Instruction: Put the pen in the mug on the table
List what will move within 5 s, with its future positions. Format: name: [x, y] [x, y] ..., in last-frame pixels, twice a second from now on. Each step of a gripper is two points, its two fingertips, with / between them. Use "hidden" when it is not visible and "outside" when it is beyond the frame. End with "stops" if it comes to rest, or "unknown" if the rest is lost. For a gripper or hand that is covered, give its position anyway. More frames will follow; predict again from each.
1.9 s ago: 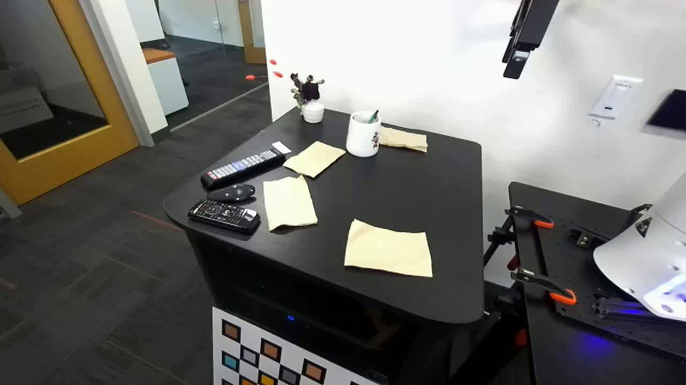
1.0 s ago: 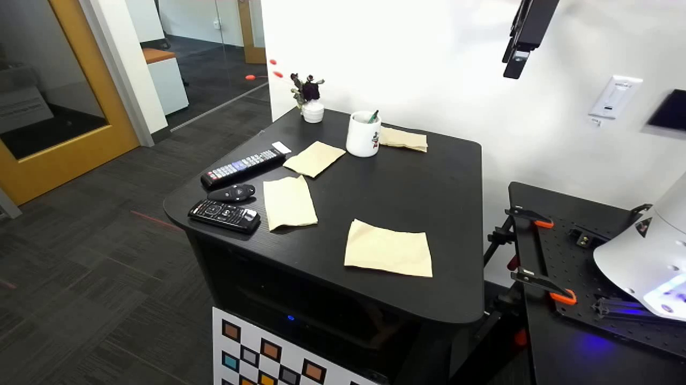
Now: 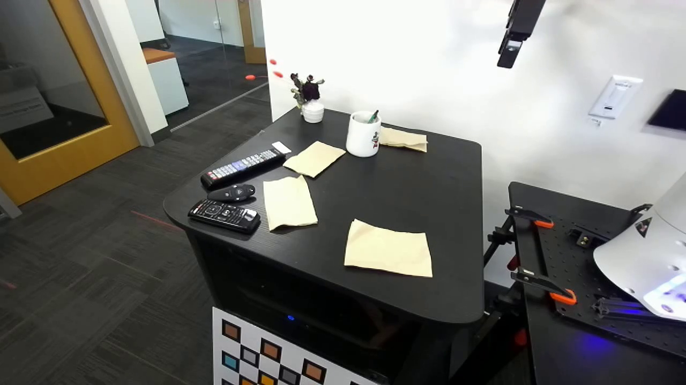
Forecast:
gripper: [502, 55]/[503, 66] [475, 46]/[469, 54] [434, 59]/[415, 65] [417, 67]/[394, 72] [410, 69]/[392, 75] [408, 72]/[397, 80] [405, 75]/[396, 84] [393, 81]/[390, 93] [383, 83]/[391, 94] [383, 82]/[395, 93] [382, 90]/[394, 100]

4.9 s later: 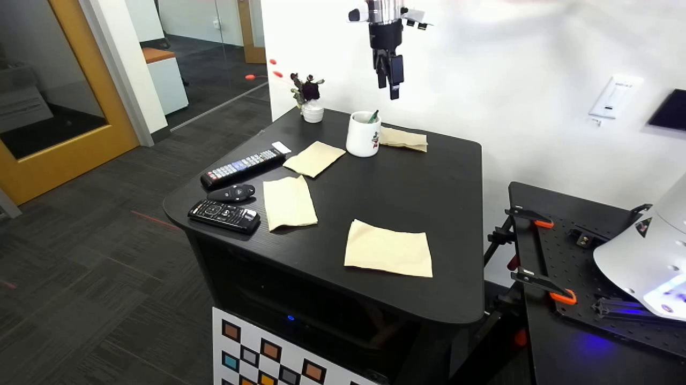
gripper: [382, 88]/[394, 98] [376, 99]/[389, 109] [367, 97]/[383, 107] [368, 98]/[383, 108] [363, 97]/[378, 109] [366, 104]/[380, 114] [369, 111]/[381, 120] [367, 113]/[378, 120] [367, 113]/[376, 120] [367, 115]/[375, 121] [366, 119]/[373, 125]

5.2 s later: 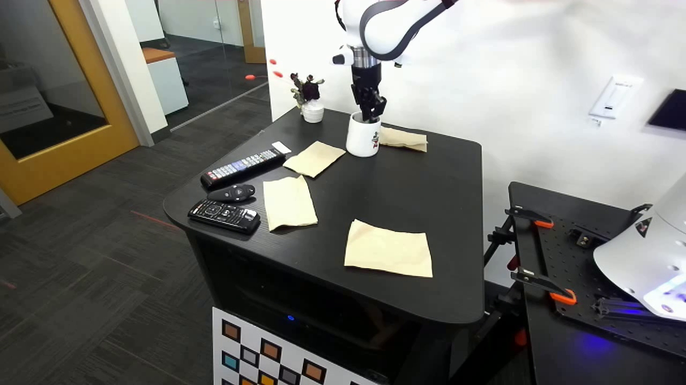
green pen: [364, 128] [363, 128] [361, 123] [359, 115] [364, 103] [376, 88] [381, 111] [382, 145] [385, 167] [387, 186] [389, 198]
gripper: [366, 120]/[373, 125] [368, 121]/[372, 123] [367, 119]/[370, 121] [365, 107]/[368, 109] [372, 77]/[375, 79] [388, 58]/[392, 60] [392, 96]/[396, 99] [395, 134]/[399, 136] [397, 152]/[402, 155] [396, 151]/[414, 164] [397, 149]/[423, 167]

